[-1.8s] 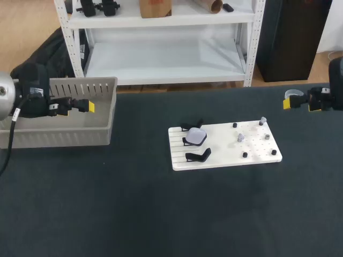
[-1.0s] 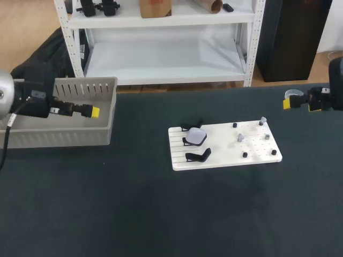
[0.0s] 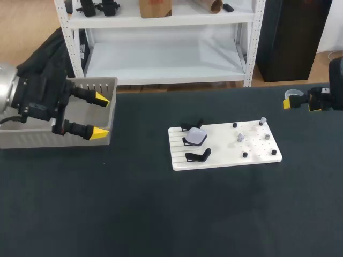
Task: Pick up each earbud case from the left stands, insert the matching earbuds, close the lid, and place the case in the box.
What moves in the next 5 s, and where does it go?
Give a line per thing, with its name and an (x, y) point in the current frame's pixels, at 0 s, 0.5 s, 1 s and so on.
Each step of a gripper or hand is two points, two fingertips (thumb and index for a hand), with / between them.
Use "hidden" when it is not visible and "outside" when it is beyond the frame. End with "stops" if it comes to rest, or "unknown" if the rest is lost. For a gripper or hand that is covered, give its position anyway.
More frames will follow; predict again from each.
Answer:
lavender earbud case: (196, 136) (196, 136) (196, 136) (196, 136) (196, 136) (196, 136) (196, 136) (196, 136) (196, 134) (193, 128) (195, 121)
robot's left gripper: (108, 104)/(107, 131) (126, 112)/(125, 136) (153, 124)/(160, 145) (158, 127)/(165, 148) (175, 127)/(184, 147) (187, 133)/(192, 143) (191, 134)/(196, 145) (193, 136)/(197, 145) (194, 137)/(197, 143) (193, 135)/(195, 140) (192, 123)/(193, 128)

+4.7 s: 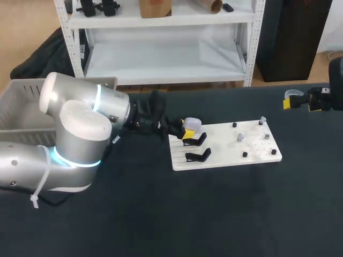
lavender earbud case: (192, 125) (199, 118) (205, 111) (208, 113) (211, 114) (212, 116) (211, 116) (210, 112) (209, 111) (201, 109) (197, 104)
robot's left gripper: (191, 129)/(193, 134) (196, 117)/(197, 123) (205, 112)/(206, 118) (211, 113)/(212, 119) (214, 115)/(215, 121) (214, 118)/(215, 124) (211, 119)/(212, 126) (211, 113)/(212, 120) (211, 118)/(213, 125) (203, 115)/(203, 121) (198, 108)/(199, 113)
robot's right gripper: (286, 106)/(310, 108) (279, 107)/(303, 108) (237, 116)/(261, 116) (225, 119)/(248, 117) (222, 119)/(245, 117) (223, 116)/(246, 115) (222, 113)/(245, 110) (220, 118)/(243, 116) (219, 114)/(242, 111) (244, 117)/(268, 108) (258, 125)/(283, 111)

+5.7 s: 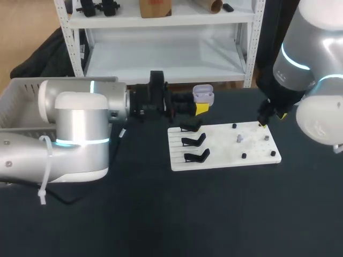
lavender earbud: hidden hidden hidden (263, 120) (263, 118) (263, 116) (264, 114) (248, 98) (240, 93) (233, 91) (223, 86)
robot's right gripper: (264, 125)/(279, 117) (263, 125)/(274, 118) (258, 129)/(271, 120) (260, 128)/(271, 121) (259, 127)/(270, 120) (262, 125)/(267, 122) (261, 115)/(265, 113) (242, 102)/(247, 100) (239, 96)/(245, 93) (229, 95)/(236, 94) (222, 89)/(229, 91)

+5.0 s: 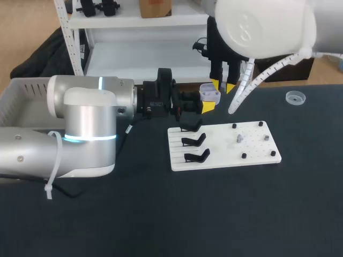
lavender earbud: (223, 86) (222, 88) (216, 88) (214, 87) (215, 87) (215, 88) (214, 90) (214, 91) stops
robot's right gripper: (222, 89)/(229, 91) (219, 89)/(225, 91) (213, 91)/(220, 93) (213, 90)/(219, 91) (214, 89)/(220, 90) (214, 91)/(220, 92) (213, 93)/(219, 94) (214, 93)/(220, 94) (213, 94)/(219, 95) (210, 93)/(220, 95) (214, 97)/(230, 100)

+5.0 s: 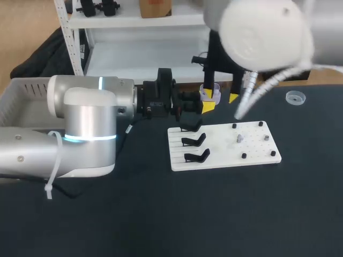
human hand: outside outside outside (122, 47)/(114, 54) (310, 30)/(306, 36) outside outside outside outside outside outside
robot's right gripper: (214, 97)/(230, 100) (224, 111)/(259, 122) (226, 113)/(261, 125) (237, 141)/(271, 149) (230, 145)/(262, 150) (232, 142)/(248, 145) (233, 141)/(248, 144) (233, 141)/(246, 144) (237, 141)/(245, 143) (238, 141)/(243, 142) (240, 140)/(245, 141)

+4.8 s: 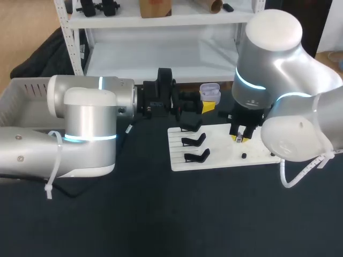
lavender earbud: (240, 136) (250, 138) (233, 108) (219, 90) (212, 88) (210, 90) (210, 91) (210, 92) (209, 92) stops
robot's right gripper: (237, 139)/(243, 140) (246, 140)/(252, 140) (228, 108)/(234, 107) (214, 91)/(219, 89) (207, 89)/(212, 86) (207, 92)/(212, 90) (207, 94)/(212, 91) stops

